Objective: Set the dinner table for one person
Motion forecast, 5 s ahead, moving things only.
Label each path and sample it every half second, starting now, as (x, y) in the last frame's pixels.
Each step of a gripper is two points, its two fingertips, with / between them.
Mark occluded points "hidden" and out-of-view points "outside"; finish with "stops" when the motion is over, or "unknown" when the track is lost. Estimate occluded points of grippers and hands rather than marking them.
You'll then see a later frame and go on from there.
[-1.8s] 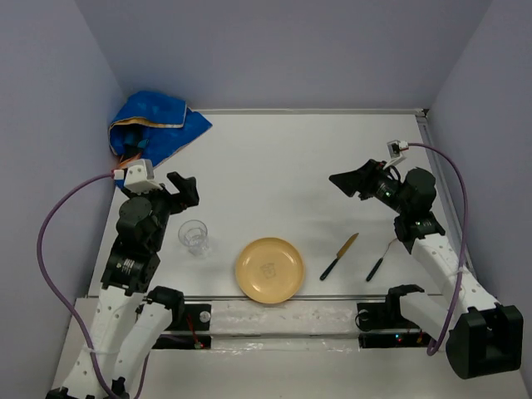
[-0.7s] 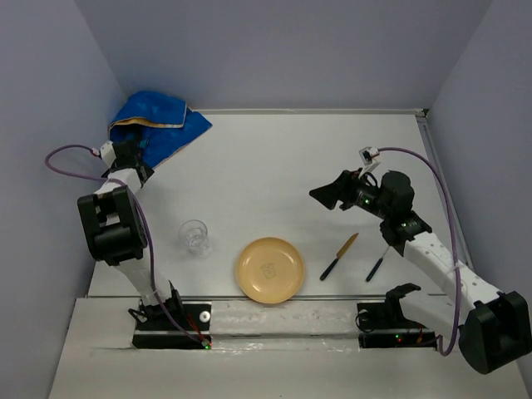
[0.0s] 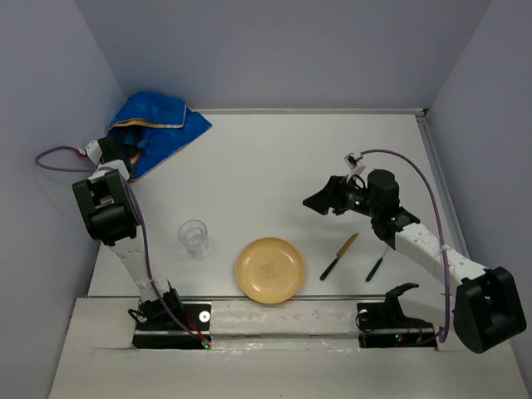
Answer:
blue Mickey placemat: (154, 134) (162, 124) (240, 144) (283, 154) stops
robot's left gripper: (123, 181)/(126, 177) (148, 154)/(148, 154) (262, 86)/(262, 86) (303, 183)/(327, 184) (231, 171)/(252, 160) (225, 183)/(245, 170) (224, 185)/(244, 172) (226, 184)/(245, 172) (224, 188)/(242, 177) stops
robot's right gripper: (303, 202)/(314, 199) (300, 190)/(311, 188) (313, 167)/(328, 166) (334, 177)/(349, 179) (323, 180)/(337, 187) (298, 170)/(305, 181) (300, 156)/(304, 165) (303, 158)/(304, 160) (313, 161)/(313, 161) (313, 163)/(316, 171) (305, 161)/(308, 170)

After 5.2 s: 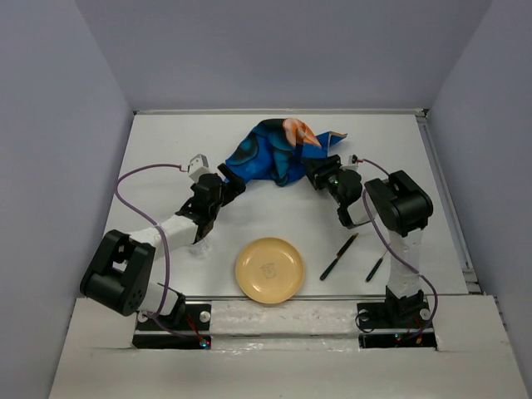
blue Mickey placemat: (284, 152) (283, 151) (283, 151) (285, 153) (299, 158) (303, 164) (303, 164) (303, 164) (296, 154) (285, 142) (274, 145)
robot's left gripper: (224, 190)/(242, 178) (225, 190)/(243, 178) (225, 190)/(243, 179) (228, 195)/(242, 183) (228, 193)/(241, 179) (232, 181)/(241, 166) (232, 169)/(240, 157) (238, 158)/(238, 156) (232, 151)/(232, 151) (192, 82)/(192, 82) (146, 79)/(146, 79)
robot's right gripper: (302, 158)/(305, 166) (302, 148)/(304, 155) (311, 149)/(311, 151) (320, 163)/(320, 163) (346, 178)/(346, 178) (339, 198)/(339, 198) (338, 200)/(338, 200) (337, 200)/(337, 200) (337, 192)/(337, 192) (379, 100)/(379, 100) (396, 90)/(396, 90)

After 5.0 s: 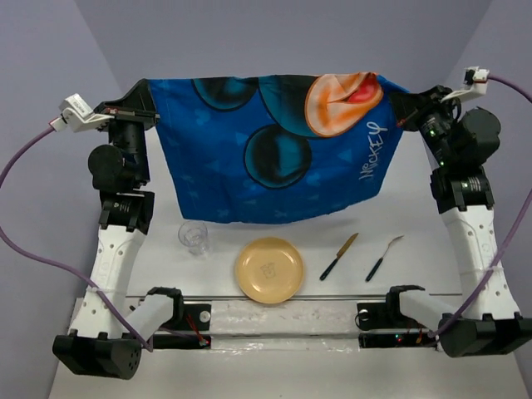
blue Mickey placemat: (273, 147) (283, 127) (270, 109) (273, 163) (273, 175) stops
yellow plate: (269, 270) (269, 270) (269, 270) (269, 270) (269, 270) (269, 270) (269, 270) (269, 270) (269, 270) (266, 243) (270, 183)
robot's left gripper: (146, 79)/(146, 79) (173, 87)/(173, 87) (168, 115)/(168, 115) (180, 176)/(182, 174) (168, 182)/(176, 168) (162, 159)/(173, 149) (181, 168)/(196, 164) (184, 177)/(211, 180) (184, 178)/(210, 181) stops
robot's right gripper: (394, 91)/(394, 91) (372, 71)/(372, 71) (364, 120)/(364, 120) (351, 186)/(351, 186) (352, 200)/(361, 207) (357, 202)/(359, 203) (327, 215)/(327, 215) (297, 252)/(306, 251) (298, 259)/(304, 258) (297, 237)/(297, 237) (298, 164)/(298, 164)

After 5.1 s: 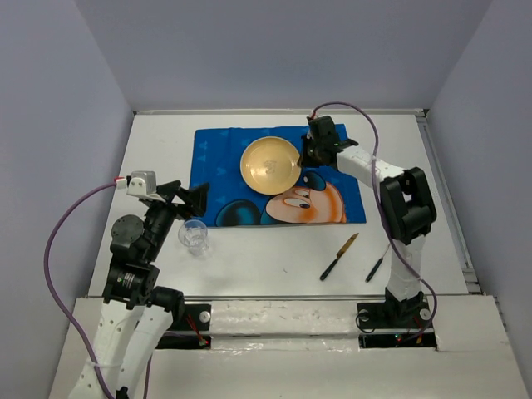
clear drinking glass: (194, 237) (194, 237) (194, 237) (194, 237) (195, 237) (203, 219) (283, 145) (335, 118) (337, 129) stops
robot's left gripper: (180, 180)/(208, 182) (182, 181)/(209, 183) (182, 181)/(209, 183) (155, 184)/(184, 177) (128, 192)/(157, 179) (129, 192)/(158, 179) (142, 189)/(171, 180) (147, 188)/(176, 180) stops
robot's right gripper: (299, 164)/(299, 164) (299, 169)/(299, 169) (294, 170)/(303, 171) (222, 185)/(233, 179) (202, 224)/(212, 218) (203, 225)/(203, 225) (323, 97)/(323, 97) (351, 123)/(351, 123) (351, 125)/(351, 125) (349, 128)/(351, 128) (343, 122)/(357, 127)

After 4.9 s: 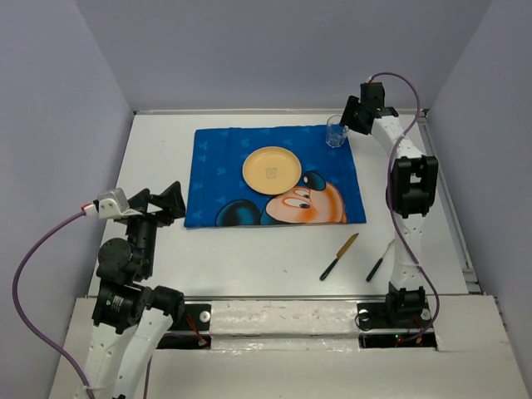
gold knife with dark handle: (339, 256) (339, 256) (339, 256) (339, 256) (338, 256) (333, 256) (337, 249) (312, 198) (319, 172) (313, 166) (317, 168)
robot's left gripper: (148, 187)/(177, 181) (149, 190)/(178, 186) (149, 194)/(177, 195) (151, 195)/(178, 196) (150, 196)/(177, 197) (150, 196)/(176, 198) (150, 196)/(176, 198) (150, 196)/(177, 197) (155, 194)/(182, 194) stops
robot's right gripper: (343, 124)/(355, 129) (358, 117)/(373, 123) (354, 219)/(366, 225) (326, 257)/(339, 261) (325, 271)/(331, 274) (325, 273)/(330, 275) (335, 273)/(335, 273) (314, 220)/(314, 220) (320, 191)/(320, 191) (316, 185)/(316, 185) (319, 186)/(319, 186)

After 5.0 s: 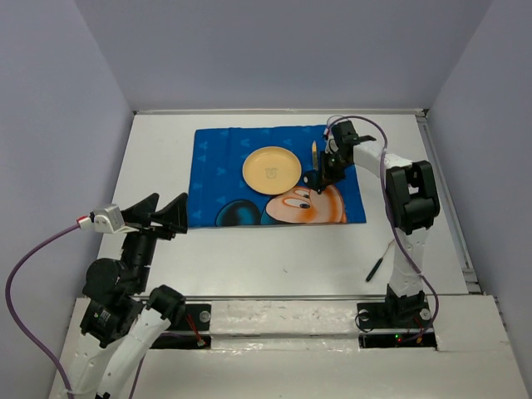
gold fork with dark handle: (383, 258) (383, 258) (383, 258) (383, 258) (383, 258) (383, 258) (383, 258) (383, 258) (383, 258) (361, 240) (276, 167)
robot's left gripper: (158, 192)/(185, 192) (158, 192)/(185, 192) (156, 194)/(183, 195) (156, 197)/(182, 202) (156, 198)/(181, 203) (190, 192)/(215, 202) (324, 244)/(345, 258) (357, 262)/(374, 277) (367, 265)/(377, 273) (358, 266)/(358, 266) (257, 187)/(257, 187)
robot's right gripper: (319, 186)/(319, 186) (317, 186)/(325, 186) (341, 188)/(350, 190) (368, 245)/(376, 249) (367, 260)/(378, 266) (374, 211)/(380, 216) (408, 157)/(416, 161) (391, 173)/(399, 176) (389, 178)/(397, 179) (388, 179)/(396, 181) (378, 180)/(385, 181)

